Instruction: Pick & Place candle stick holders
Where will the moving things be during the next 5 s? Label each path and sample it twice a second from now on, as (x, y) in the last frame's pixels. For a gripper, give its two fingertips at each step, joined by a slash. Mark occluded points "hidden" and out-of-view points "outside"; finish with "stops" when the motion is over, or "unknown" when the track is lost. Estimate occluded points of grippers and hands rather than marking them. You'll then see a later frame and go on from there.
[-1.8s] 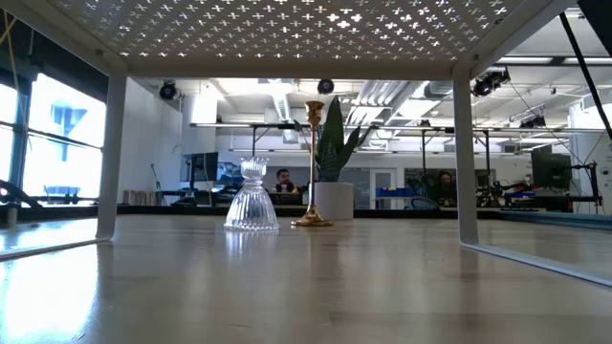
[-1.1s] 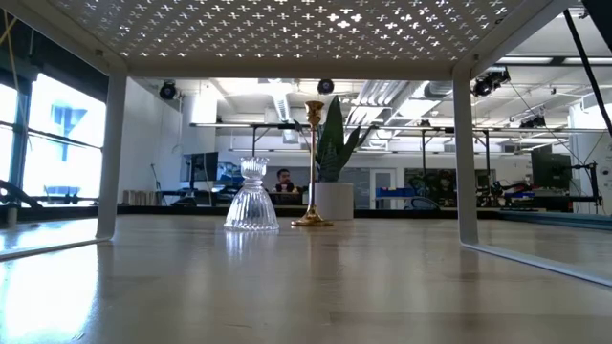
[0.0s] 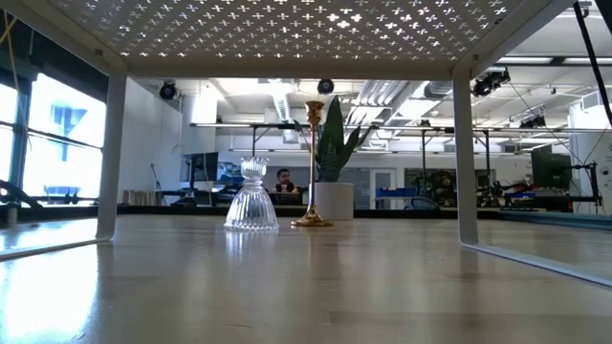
black robot gripper: outside outside outside outside outside outside outside (220, 63)/(231, 50) (221, 66)/(232, 52) (224, 72)/(234, 58) (229, 86)/(240, 68)

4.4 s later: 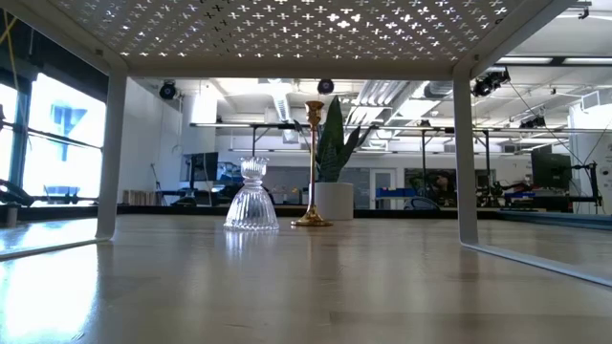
black robot gripper: (223, 69)/(233, 55) (228, 83)/(239, 66) (232, 97)/(244, 77) (229, 105)/(242, 86) (224, 110)/(239, 92) (217, 115)/(234, 100) (214, 127)/(232, 114) (227, 139)/(246, 127) (243, 146)/(262, 131) (253, 147)/(273, 132) (256, 152)/(277, 138)

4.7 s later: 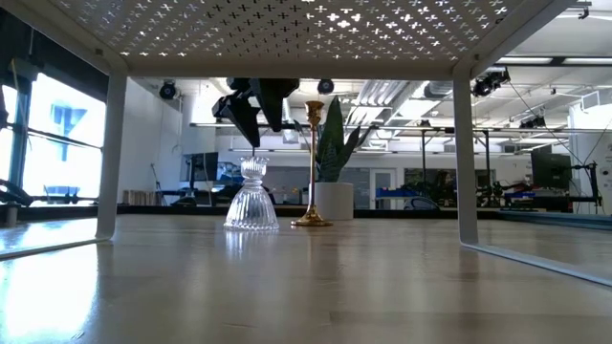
ribbed glass candle holder: (251, 196) (251, 196) (251, 196) (248, 196) (241, 196) (239, 196) (239, 196) (239, 196) (238, 196) (241, 195) (246, 191)
black robot gripper: (257, 147)/(277, 132) (256, 155)/(277, 142) (255, 164)/(276, 152) (249, 168)/(270, 158) (244, 173)/(264, 167) (241, 172)/(261, 168) (239, 174)/(255, 169) (238, 177)/(251, 174) (237, 180)/(248, 179) (239, 183)/(249, 182) (244, 178)/(253, 177)

